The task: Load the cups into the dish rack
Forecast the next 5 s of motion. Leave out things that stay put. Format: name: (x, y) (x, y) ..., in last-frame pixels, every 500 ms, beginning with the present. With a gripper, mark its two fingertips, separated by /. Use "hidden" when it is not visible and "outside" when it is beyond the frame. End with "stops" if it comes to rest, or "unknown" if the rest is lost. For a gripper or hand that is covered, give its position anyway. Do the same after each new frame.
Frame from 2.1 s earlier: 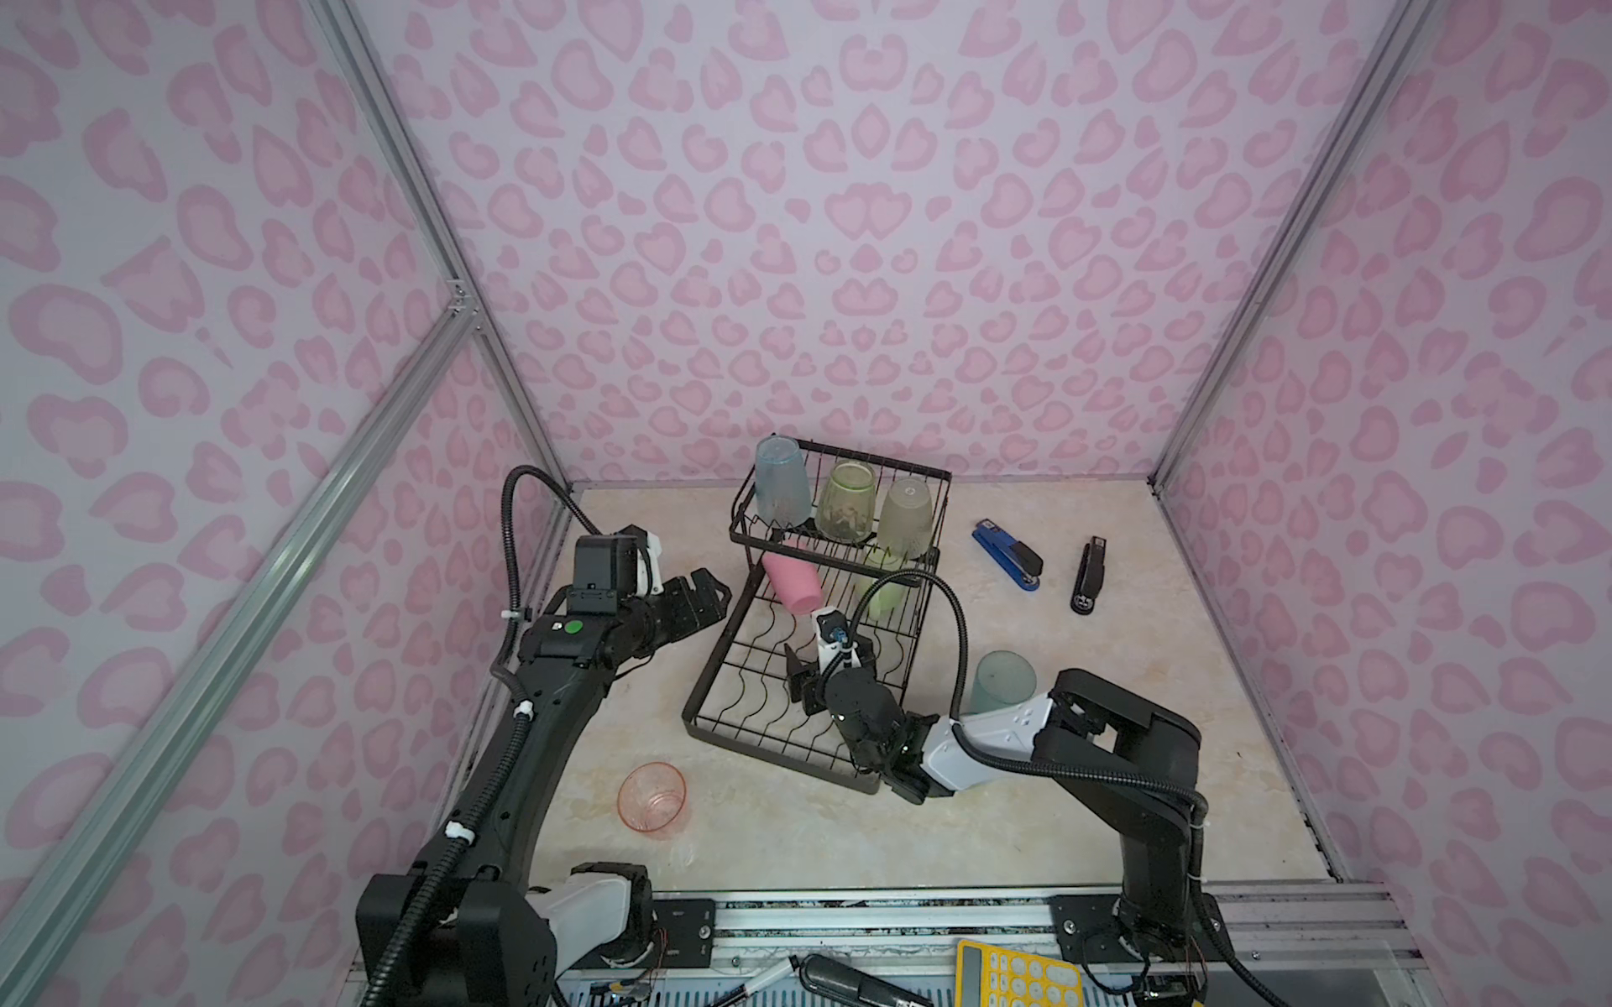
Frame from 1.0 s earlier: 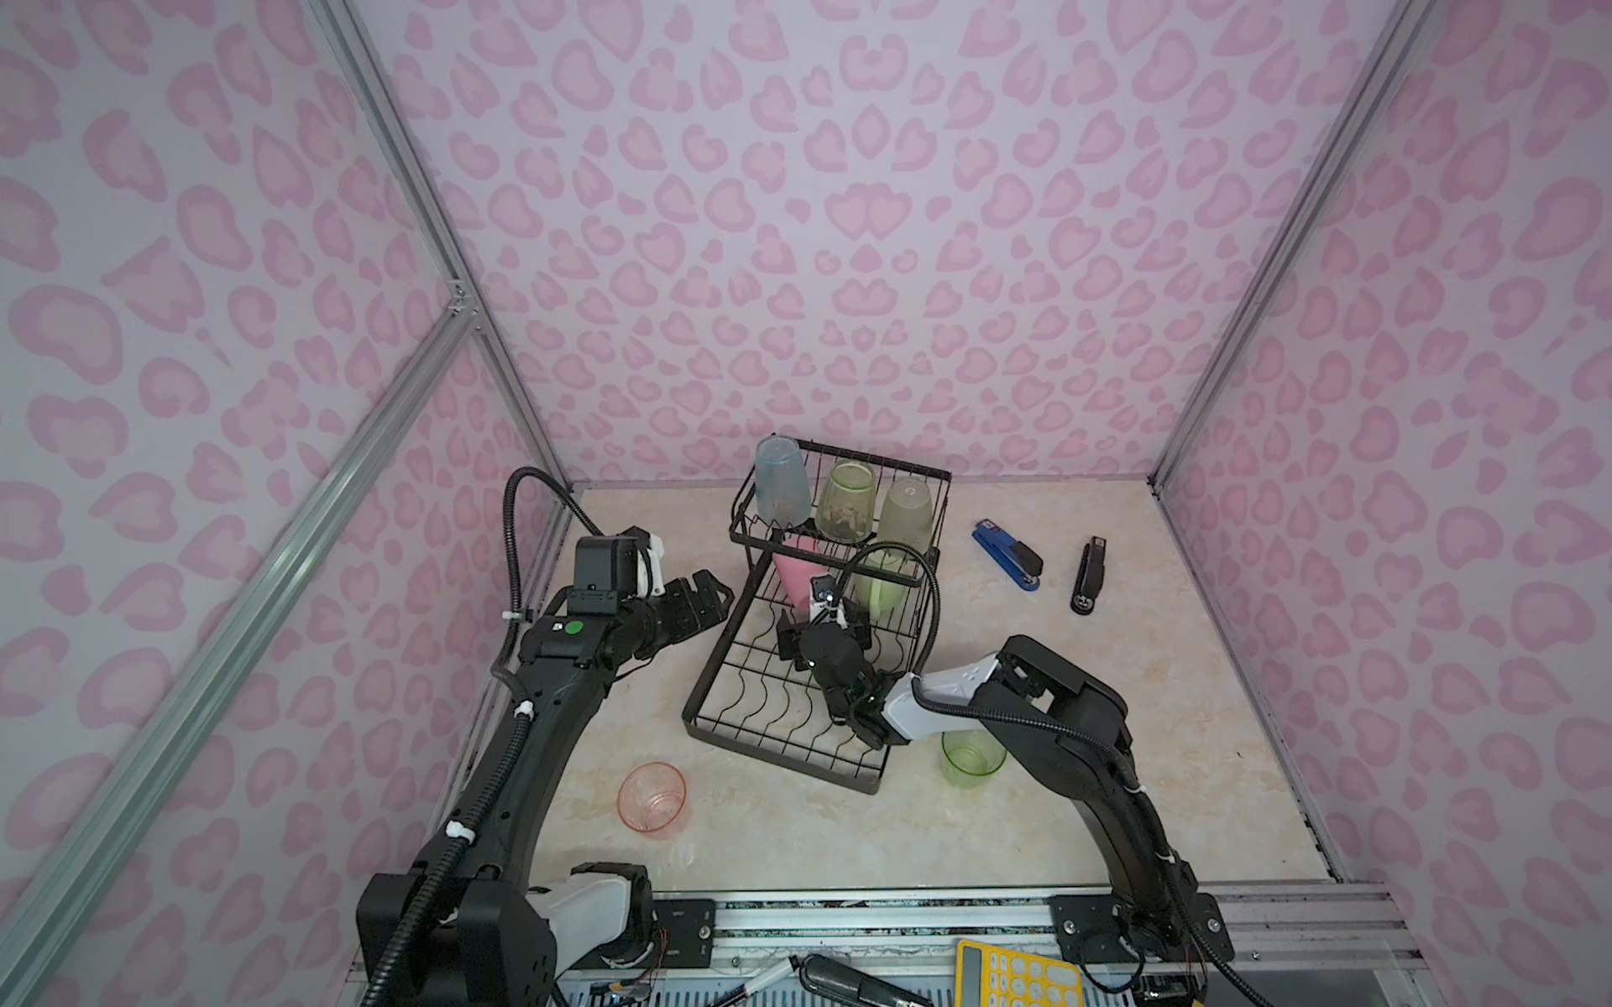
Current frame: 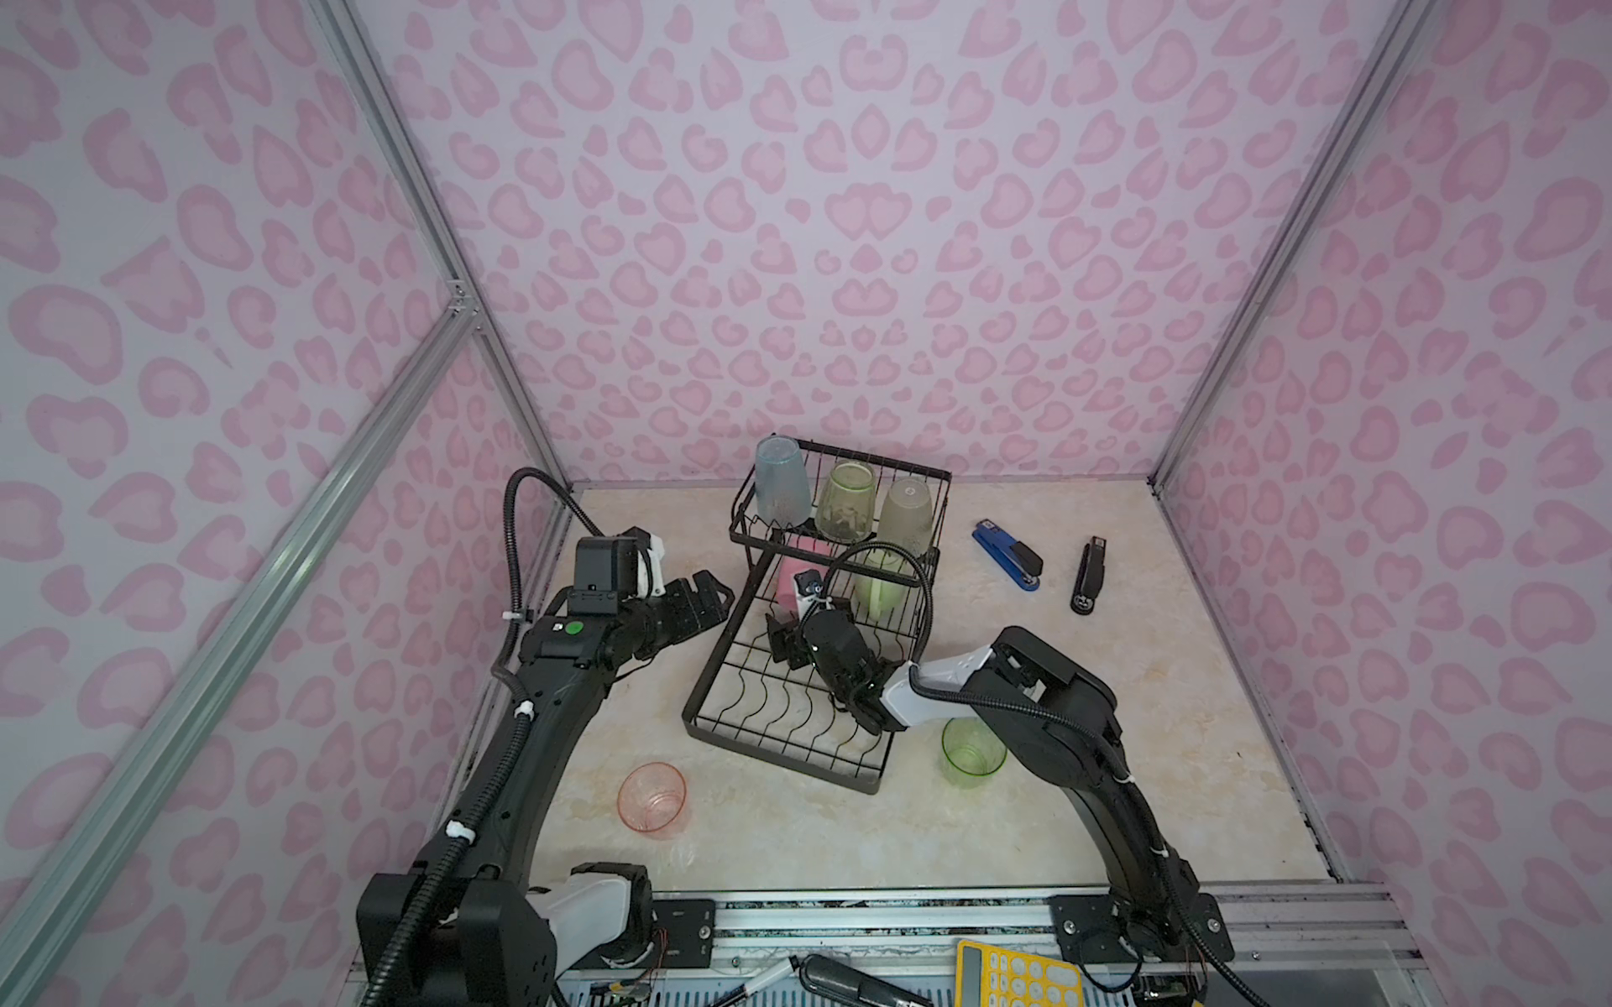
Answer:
opaque pink cup: (801, 577) (801, 577) (802, 567) (805, 562) (808, 559) (809, 561) (798, 584) (793, 616) (804, 656) (844, 712) (876, 730)
robot's right gripper: (769, 615)/(818, 597) (777, 601)/(830, 592) (775, 582)/(828, 584) (781, 578)/(831, 589) (788, 569)/(826, 583) (787, 575)/(819, 586) (780, 600)/(814, 606) (768, 643)/(807, 638) (792, 680)/(833, 661) (861, 746)/(893, 712) (862, 743)/(889, 706)

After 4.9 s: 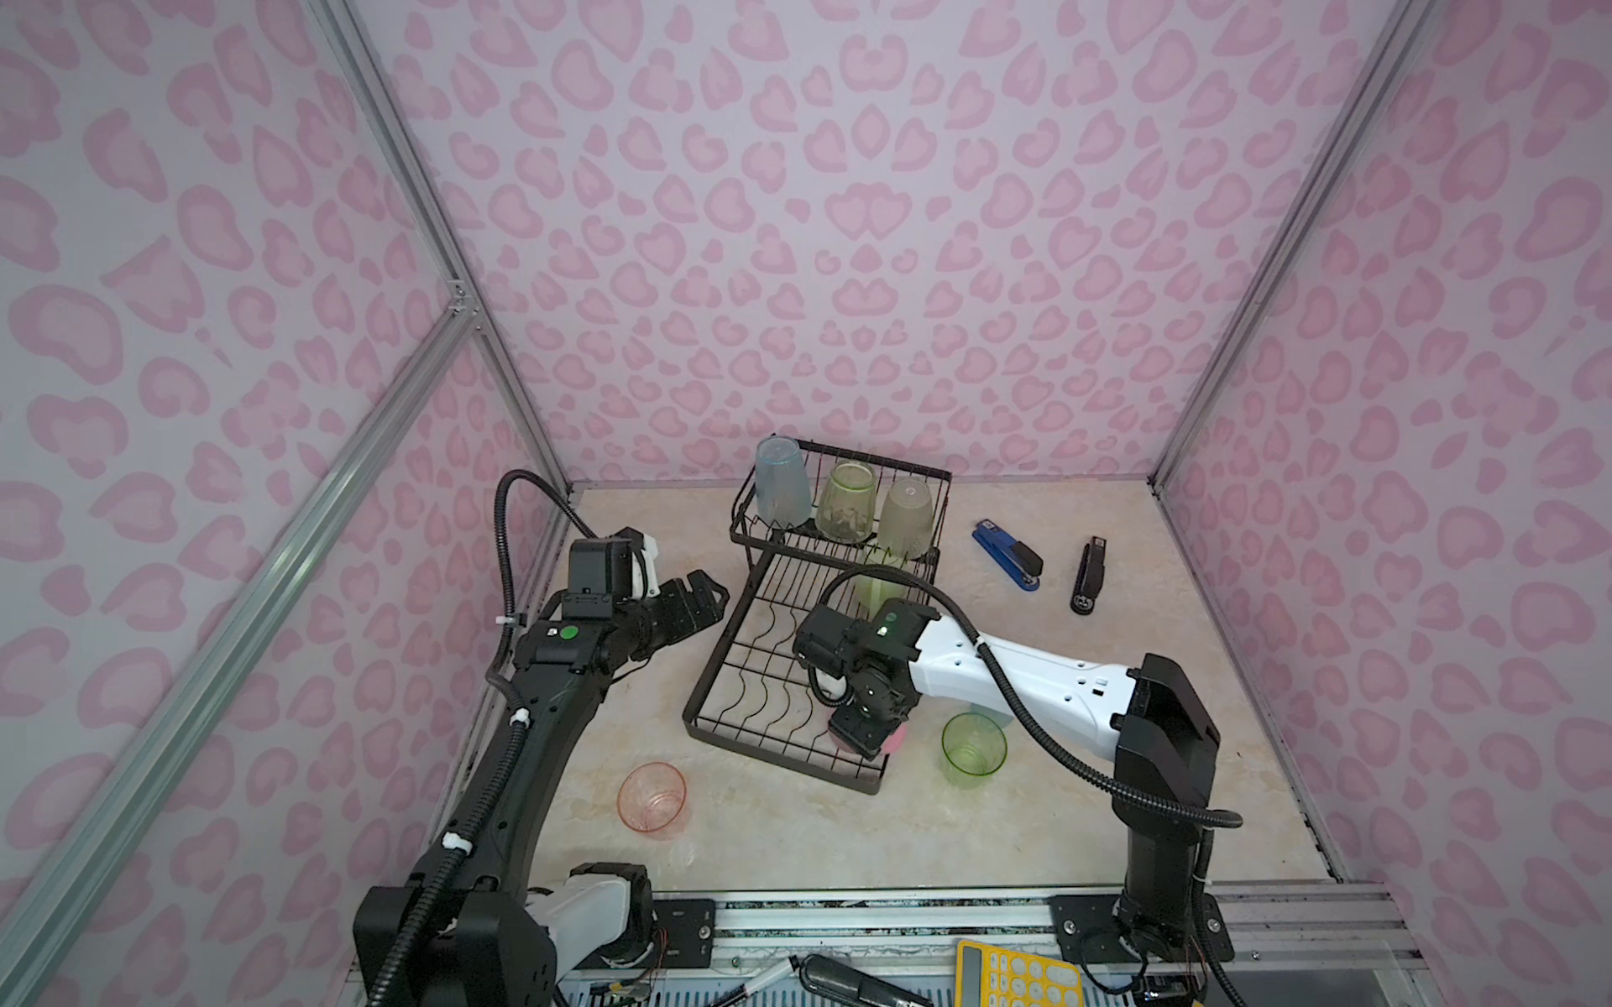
opaque pink cup: (876, 733) (869, 725) (860, 721) (854, 720) (844, 720) (832, 718) (824, 720) (815, 720) (800, 711) (798, 699) (801, 692)
robot's right gripper: (861, 745)/(889, 709) (858, 737)/(885, 700) (831, 727)/(861, 681) (812, 691)/(853, 642) (832, 709)/(883, 669) (848, 732)/(896, 692) (829, 762)/(875, 723) (798, 748)/(845, 709) (772, 733)/(817, 695) (793, 720)/(841, 683) (819, 722)/(862, 681)

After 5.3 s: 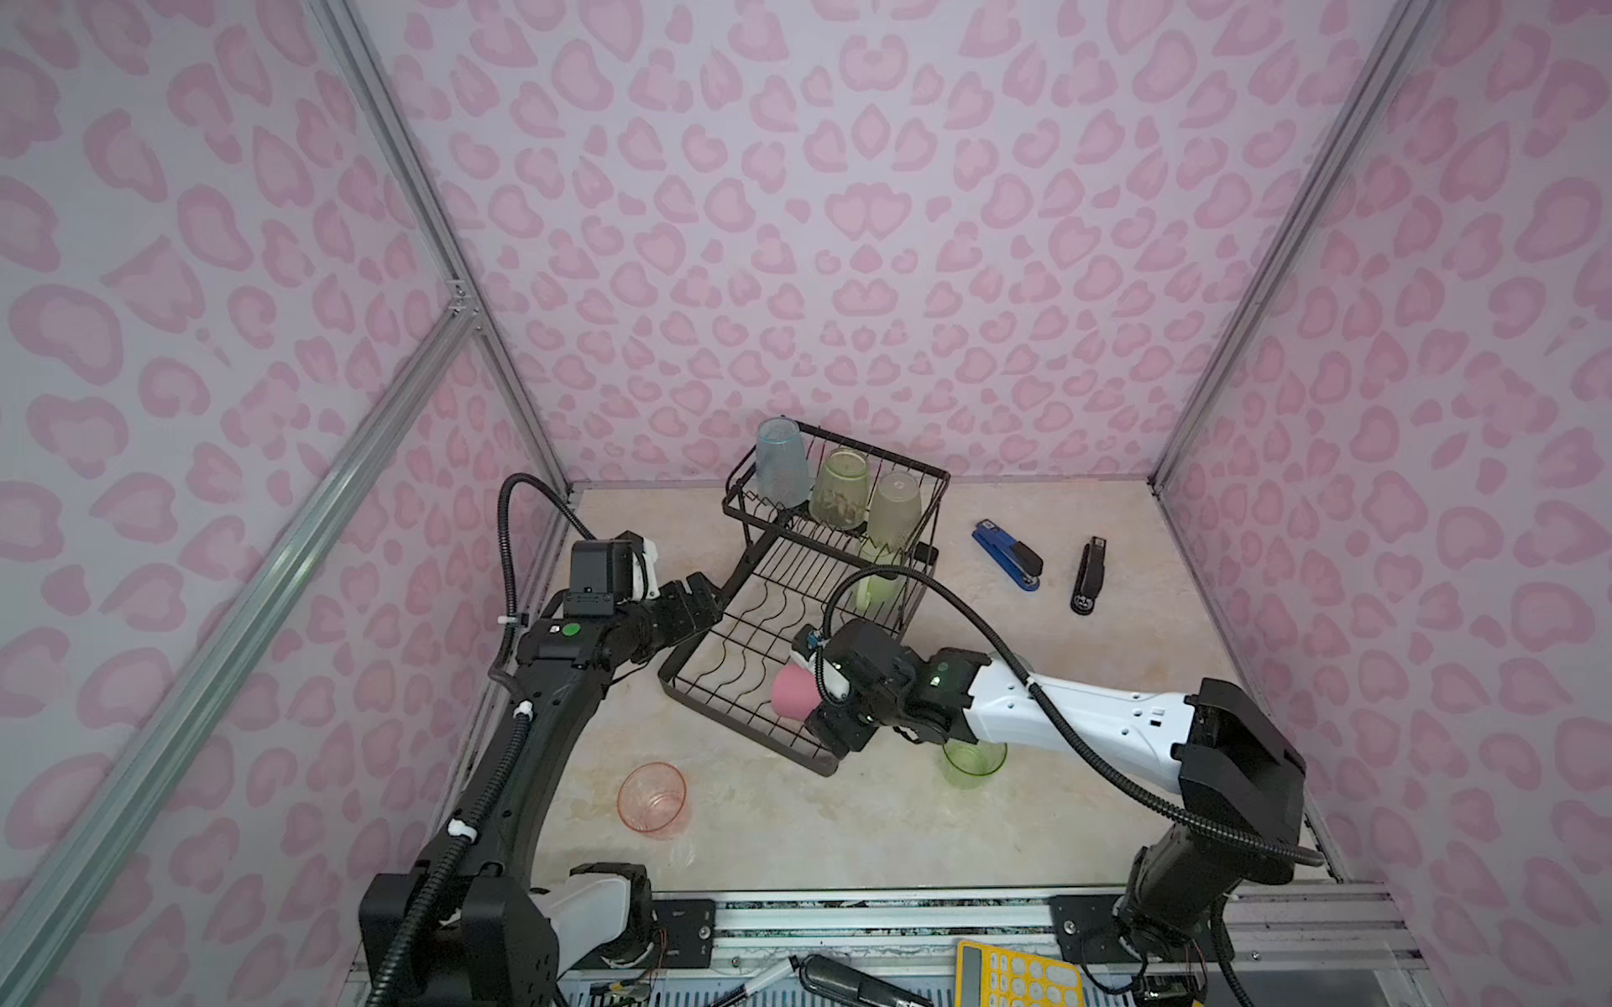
opaque pink cup: (801, 692) (803, 695) (803, 695) (805, 687) (815, 681) (837, 676) stops
robot's right gripper: (810, 727)/(847, 683) (815, 729)/(848, 684) (817, 724)/(843, 687) (822, 710)/(843, 681) (833, 699)/(854, 668) (853, 702)/(871, 668) (850, 694)/(867, 659) (848, 692)/(862, 657) (839, 689)/(855, 651) (817, 674)/(840, 634) (830, 667)/(855, 630)

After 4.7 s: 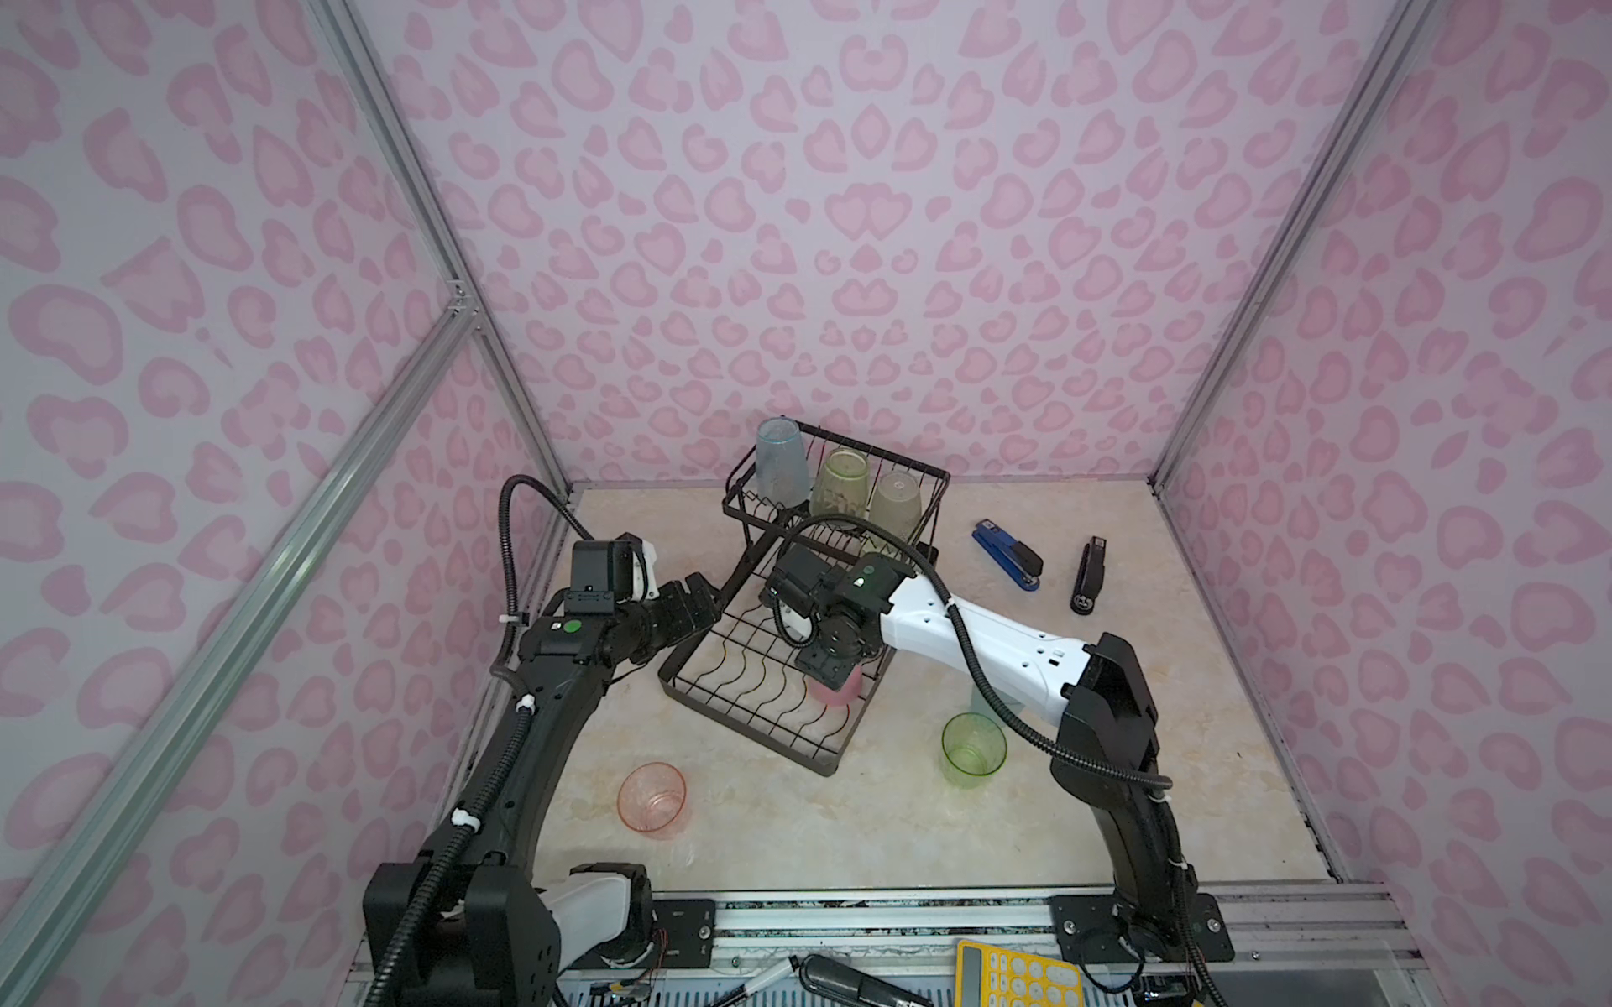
opaque pink cup: (834, 677) (846, 670) (849, 663) (849, 653) stops
transparent pink cup: (652, 798) (652, 798) (652, 798) (652, 798) (652, 798) (652, 797) (652, 793) (651, 785) (662, 730) (713, 658) (773, 588)
robot's left gripper: (674, 627)/(724, 598) (674, 627)/(724, 598) (674, 627)/(724, 599) (659, 630)/(711, 600) (623, 687)/(673, 647) (633, 761)/(671, 722) (664, 790)/(689, 766) (677, 764)/(681, 761) (682, 706)/(686, 703) (732, 642)/(736, 639) (776, 578)/(778, 577)
robot's right gripper: (822, 671)/(847, 631) (833, 658)/(858, 623) (830, 648)/(859, 611) (811, 654)/(847, 614) (862, 663)/(904, 633) (869, 665)/(910, 639) (877, 654)/(918, 630) (893, 642)/(936, 621) (896, 622)/(941, 608) (839, 606)/(876, 611) (840, 545)/(866, 575)

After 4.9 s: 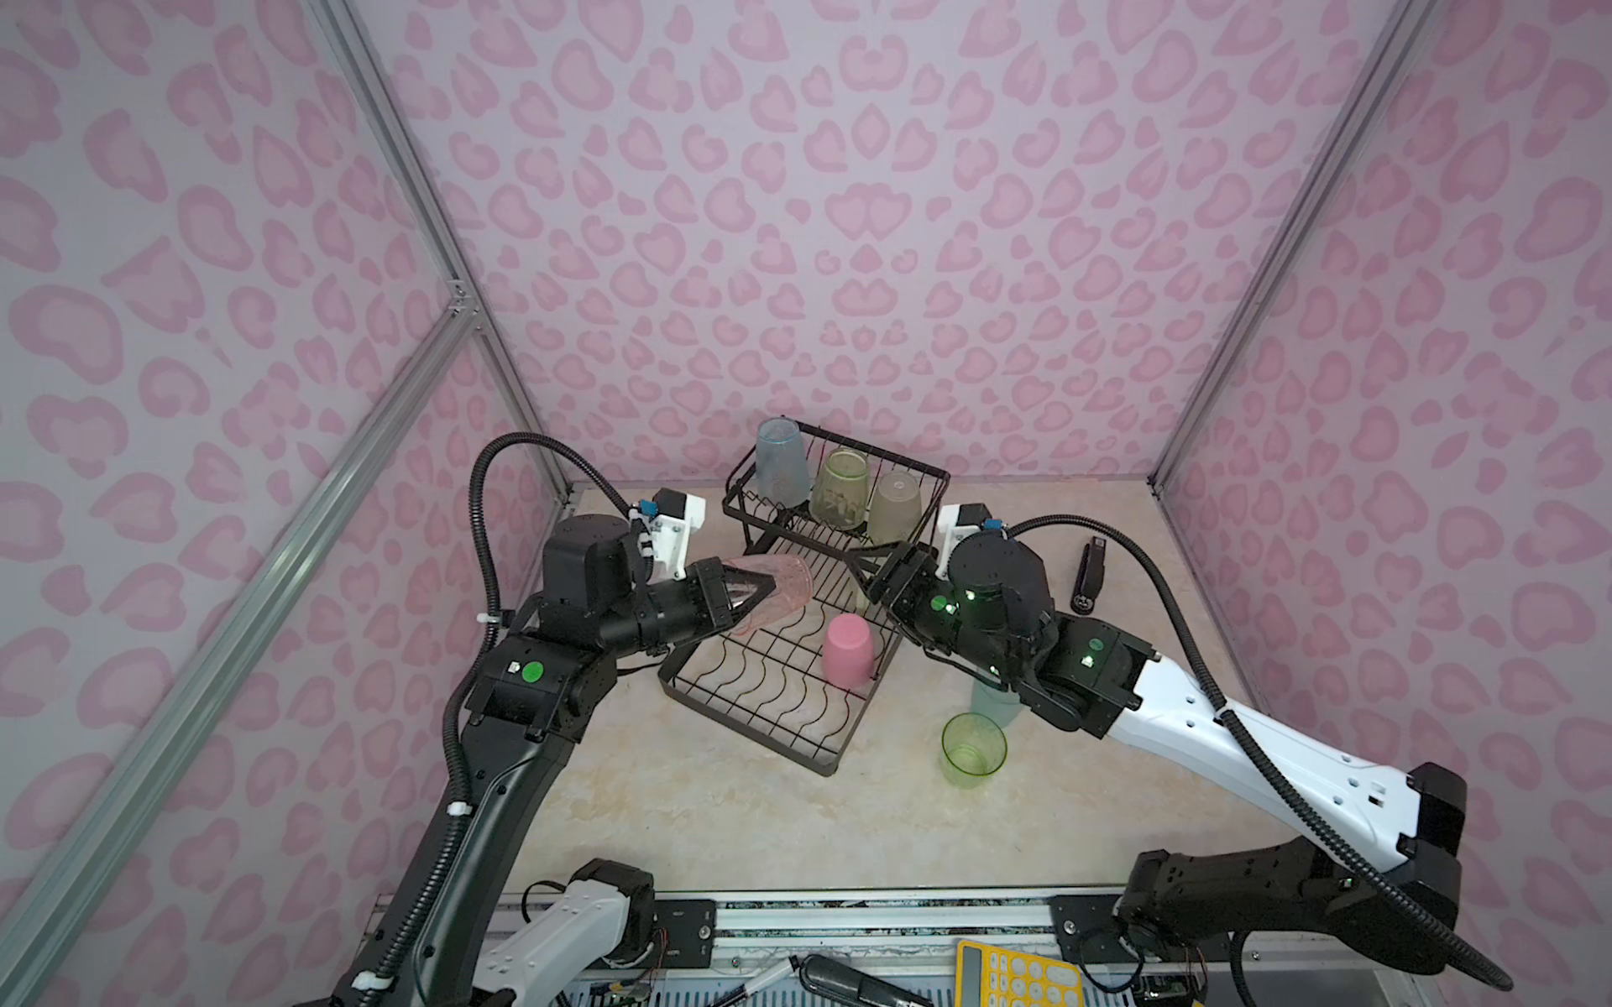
transparent pink cup: (771, 589) (785, 577) (800, 566) (816, 558) (831, 556) (831, 555) (834, 562) (833, 566) (808, 584) (778, 602) hidden
robot's left gripper: (771, 583)/(774, 582) (791, 561)/(792, 562) (800, 560)/(802, 561) (812, 569)/(813, 570) (821, 564)/(821, 565) (824, 560)/(825, 562) (823, 553)/(827, 558) (809, 559)/(825, 556) (731, 576)/(761, 557) (647, 616)/(680, 585) (627, 639)/(659, 605)
robot's right gripper: (846, 556)/(872, 583) (825, 529)/(845, 573) (823, 507)/(838, 557) (819, 510)/(835, 557) (847, 510)/(860, 553) (839, 510)/(852, 552) (850, 513)/(867, 550) (857, 516)/(883, 548) (822, 533)/(861, 554) (753, 576)/(801, 580) (723, 608)/(768, 600)

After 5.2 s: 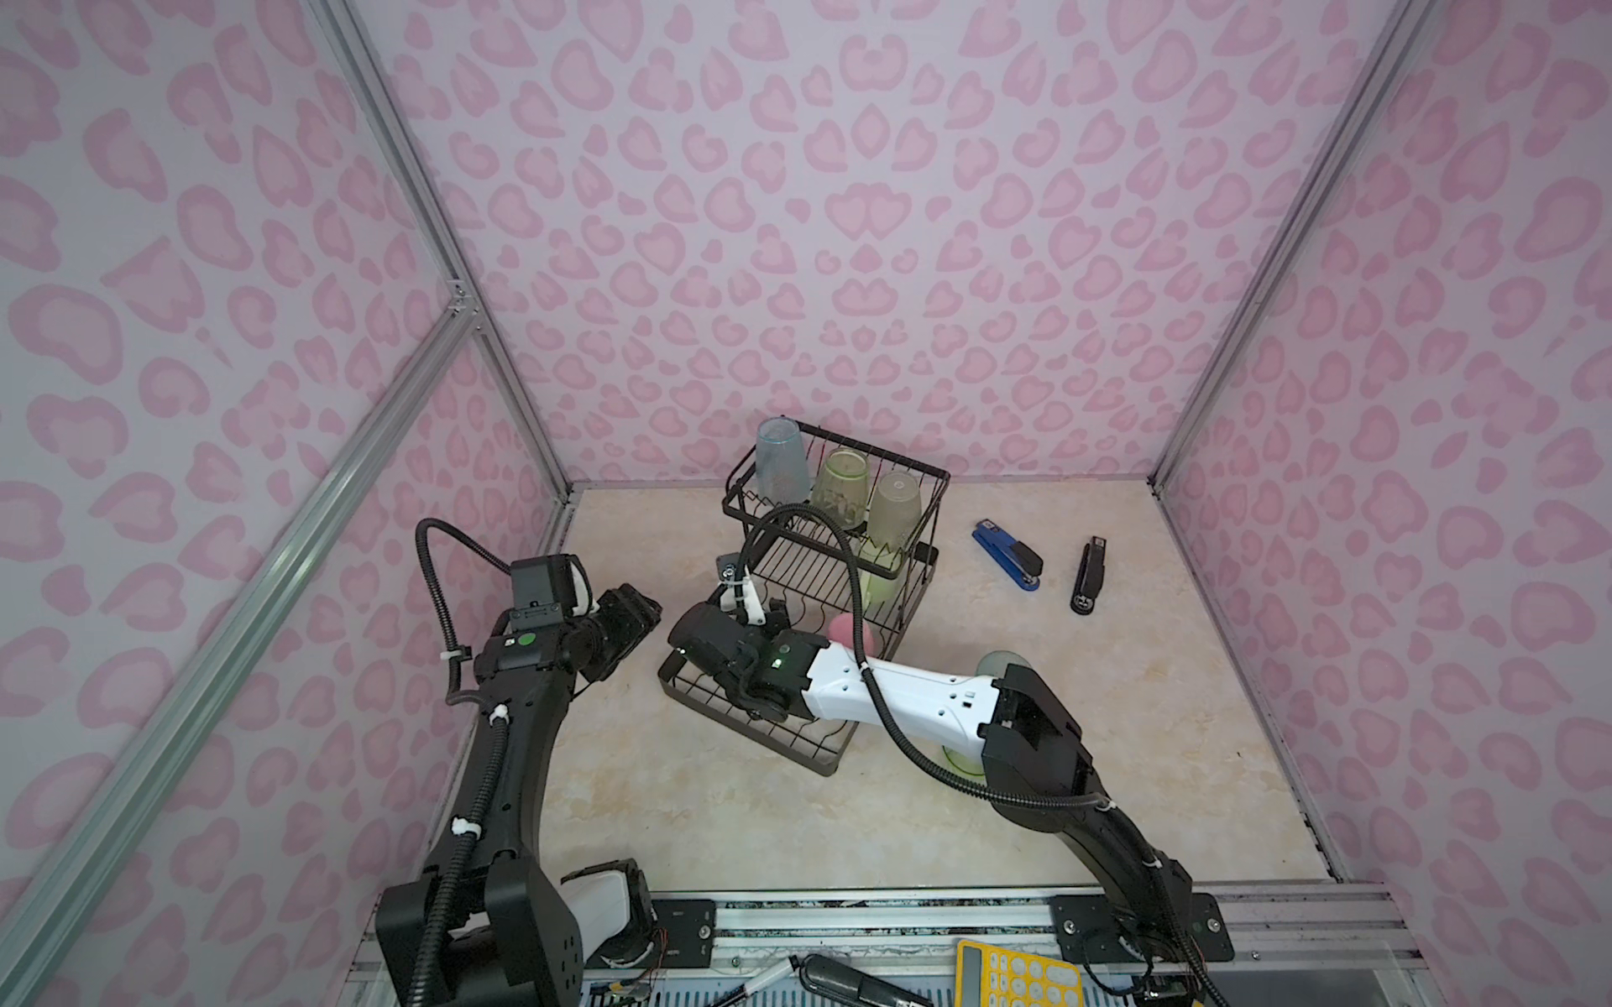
opaque pink cup: (849, 650) (849, 650) (849, 650) (849, 650) (849, 650) (849, 650) (860, 650) (885, 650) (900, 650) stops
transparent pink cup: hidden hidden hidden (785, 604) (781, 604) (781, 604) (788, 607) (804, 613) (817, 619) stops
black wire dish rack: (806, 594) (806, 594) (806, 594) (806, 594) (806, 594) (806, 594) (814, 596) (834, 600) (847, 603) stops
frosted pale yellow cup: (894, 509) (894, 509) (894, 509) (894, 509) (894, 509) (894, 509) (902, 508) (919, 506) stops
robot's left gripper: (627, 640)/(659, 607) (630, 637)/(660, 604) (633, 637)/(663, 604) (634, 639)/(665, 605) (634, 643)/(666, 607) (645, 664)/(673, 629) (673, 674)/(701, 645) (707, 686)/(736, 660) (729, 692)/(760, 668) stops
robot's right gripper: (725, 612)/(769, 603) (737, 605)/(777, 596) (751, 580)/(790, 574) (745, 584)/(796, 573) (723, 606)/(780, 584) (737, 642)/(799, 610) (915, 654)/(976, 640) (985, 658)/(1045, 660) (980, 682)/(1023, 684) (970, 684)/(997, 684) (977, 684)/(979, 684)

